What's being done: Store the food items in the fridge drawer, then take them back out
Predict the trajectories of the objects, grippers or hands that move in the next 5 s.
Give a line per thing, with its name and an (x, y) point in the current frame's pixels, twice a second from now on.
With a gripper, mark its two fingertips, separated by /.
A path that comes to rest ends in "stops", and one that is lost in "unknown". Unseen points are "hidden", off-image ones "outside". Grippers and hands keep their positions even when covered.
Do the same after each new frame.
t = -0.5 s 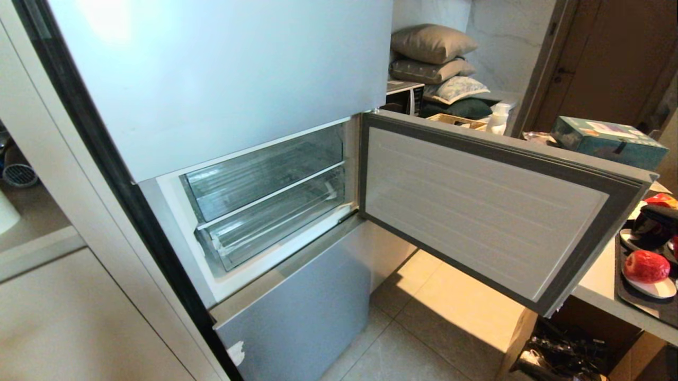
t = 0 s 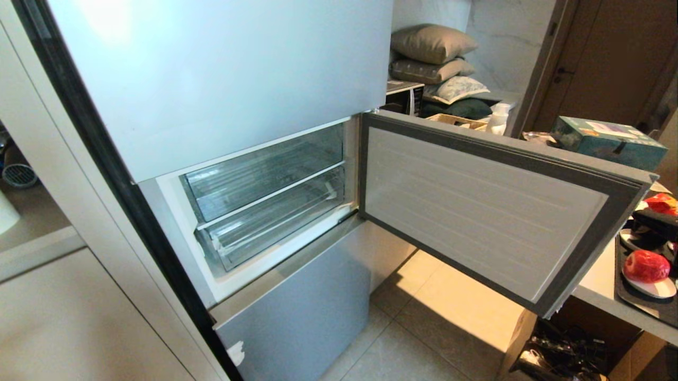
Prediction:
silver fridge door with tape patches: (494, 205) (493, 207) (493, 208) (493, 208) (493, 208) (492, 210) (488, 218) (480, 227) (468, 236) (456, 241) (402, 247)
robot's right gripper: (629, 211)/(629, 212) (628, 222)/(628, 223) (668, 190)/(668, 191) outside (657, 196)/(656, 197) (618, 200)/(618, 201) (634, 185)/(633, 186) outside (665, 180)/(665, 182) (524, 205)/(524, 205) (421, 208)/(421, 209)

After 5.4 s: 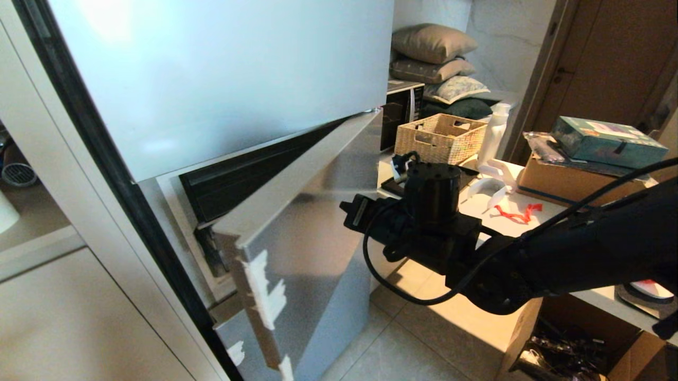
silver fridge door with tape patches: (300, 243) (286, 233) (304, 242) (320, 250) (288, 230) (270, 211) stops
robot's right gripper: (343, 200)/(344, 201) (352, 193)/(353, 193) (361, 200)/(361, 200) (343, 212)/(344, 212) (284, 180)/(285, 181) (255, 189)/(255, 189) (283, 184)/(284, 185) (510, 248)/(511, 248) outside outside outside

